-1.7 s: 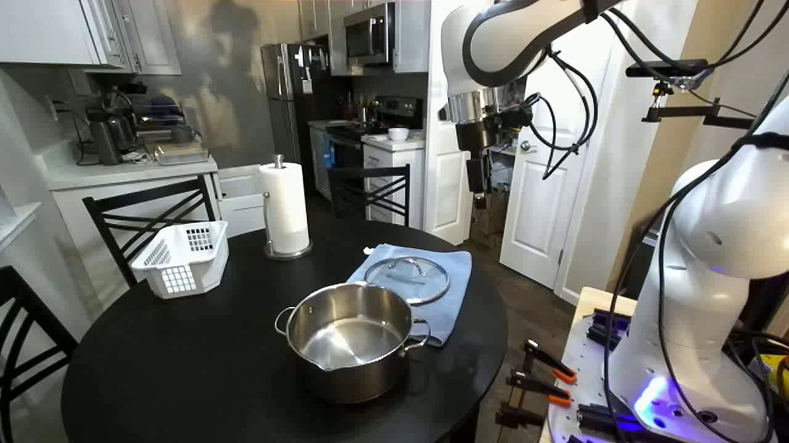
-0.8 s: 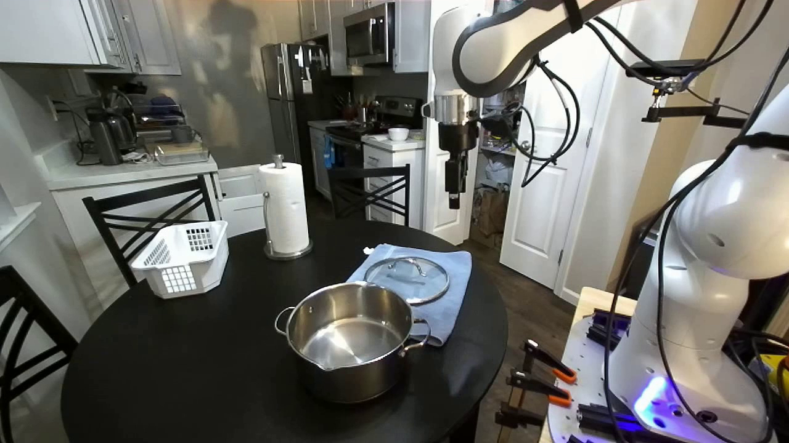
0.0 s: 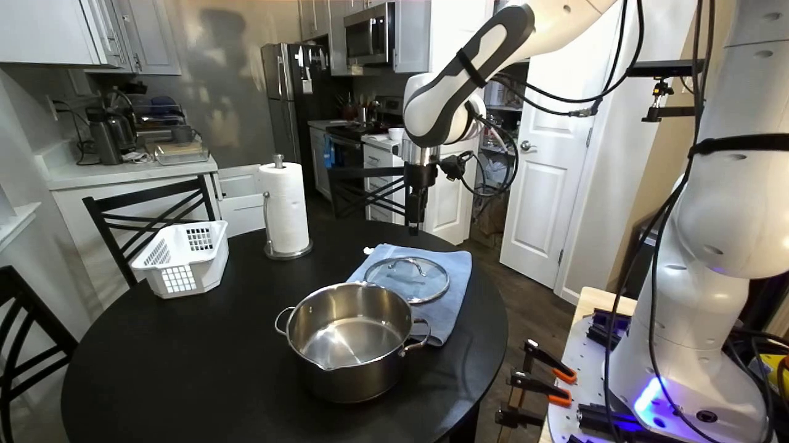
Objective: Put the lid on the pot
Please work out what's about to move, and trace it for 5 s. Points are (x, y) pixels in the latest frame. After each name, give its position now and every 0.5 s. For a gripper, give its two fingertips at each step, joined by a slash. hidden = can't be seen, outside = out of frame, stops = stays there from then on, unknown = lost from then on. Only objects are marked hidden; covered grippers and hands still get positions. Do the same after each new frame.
gripper: (420, 222)/(414, 235) (417, 227)/(410, 239) (415, 231)/(408, 244) (412, 240)/(406, 253) (410, 248)/(403, 260) (411, 253)/(403, 264) (409, 254)/(401, 265) (410, 254)/(402, 265) (410, 256)/(403, 267) (410, 259)/(404, 268) (407, 264)/(405, 268)

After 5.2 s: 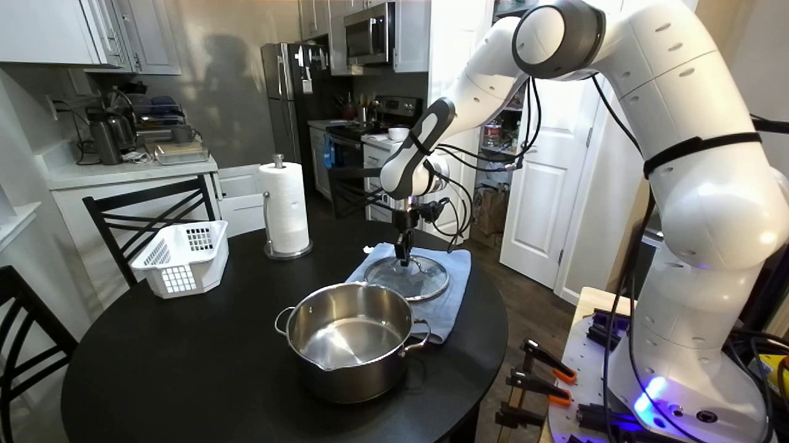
glass lid: (407, 277) (407, 261) (406, 244) (394, 231) (377, 251) (363, 272) (349, 293) (335, 315) (336, 311) (355, 311) (361, 314)
gripper: (406, 265)/(405, 267) (406, 254)/(405, 255) (406, 232)/(406, 233) (394, 216)/(394, 218) (376, 234)/(376, 236) (363, 262)/(366, 264) (352, 279)/(355, 281) (335, 296)/(338, 297) (335, 293)/(338, 294) (351, 291)/(353, 293) (362, 298)/(365, 299)

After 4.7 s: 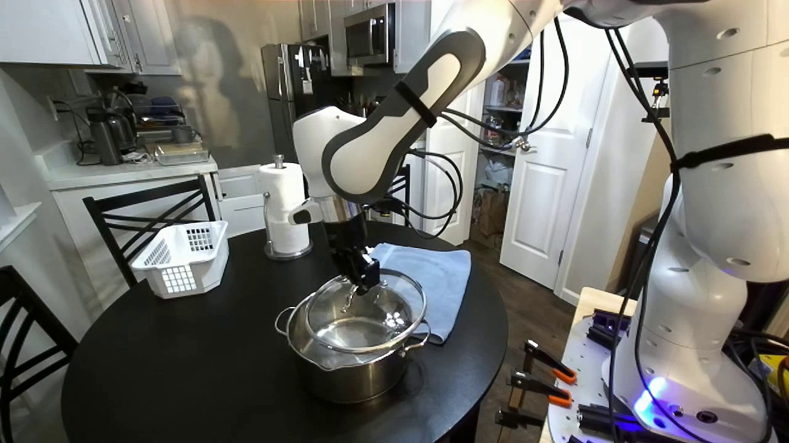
glass lid: (365, 311) (357, 316) (350, 320) stops
gripper: (362, 293)/(365, 294) (359, 301)/(362, 302) (350, 303)/(353, 304) (347, 301)/(353, 303) (333, 286)/(352, 296) (327, 273)/(353, 288) (338, 268)/(363, 280) (341, 273)/(365, 282) (342, 285)/(360, 292) (349, 292)/(355, 295) (350, 293)/(354, 294)

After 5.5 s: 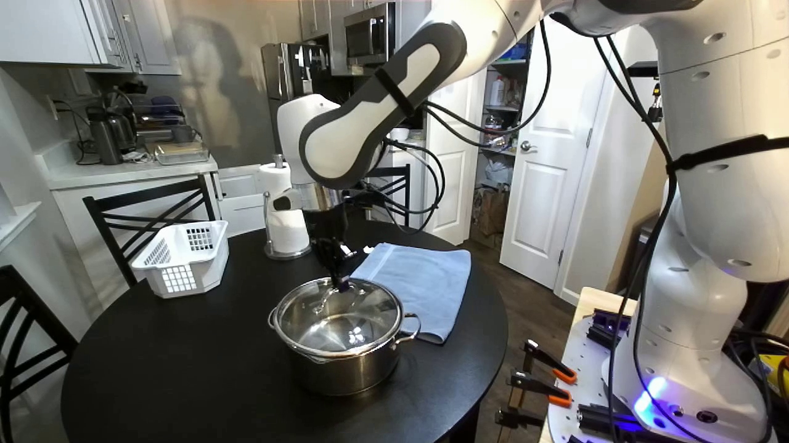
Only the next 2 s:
glass lid: (339, 315) (341, 311) (346, 310) (353, 311) (359, 311)
stainless steel pot: (341, 336) (344, 331) (348, 330) (353, 331) (359, 332)
gripper: (340, 287)/(344, 290) (342, 282)/(347, 285) (347, 281)/(352, 284) (359, 282)/(364, 285) (350, 272)/(365, 280)

